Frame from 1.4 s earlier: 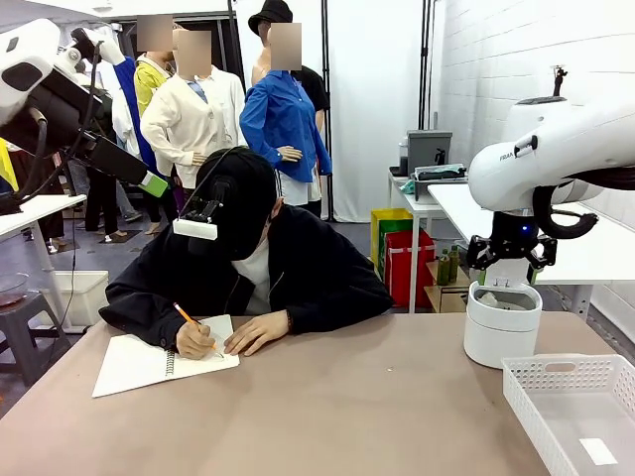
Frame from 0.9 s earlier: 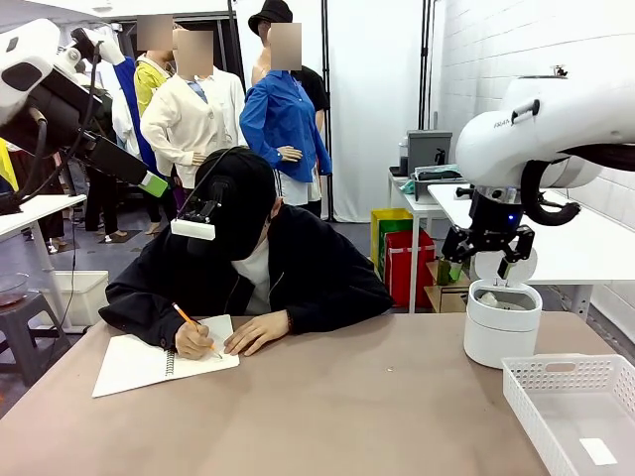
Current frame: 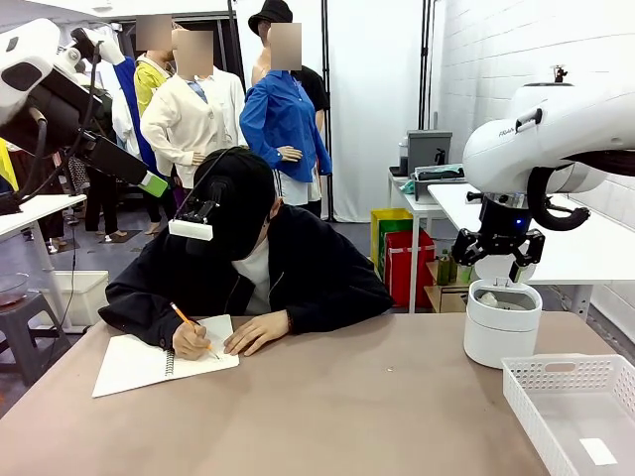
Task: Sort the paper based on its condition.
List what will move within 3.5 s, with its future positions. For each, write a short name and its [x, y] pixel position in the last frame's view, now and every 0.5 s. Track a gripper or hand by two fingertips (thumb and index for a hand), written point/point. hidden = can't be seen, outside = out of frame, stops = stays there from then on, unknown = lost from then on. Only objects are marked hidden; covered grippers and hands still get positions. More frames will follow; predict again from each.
hand on the left: [209, 343]/[207, 348] [208, 343]/[206, 348] [207, 344]/[205, 349] [205, 344]/[204, 350] [203, 343]/[202, 349] [197, 334]/[200, 343] [208, 336]/[209, 344] [217, 340]/[216, 346]
robot's right gripper: [512, 282]/[466, 281] [498, 269]/[453, 266] [438, 222]/[399, 213] [395, 188]/[364, 180] [383, 168]/[353, 162] [389, 165]/[360, 161] stops

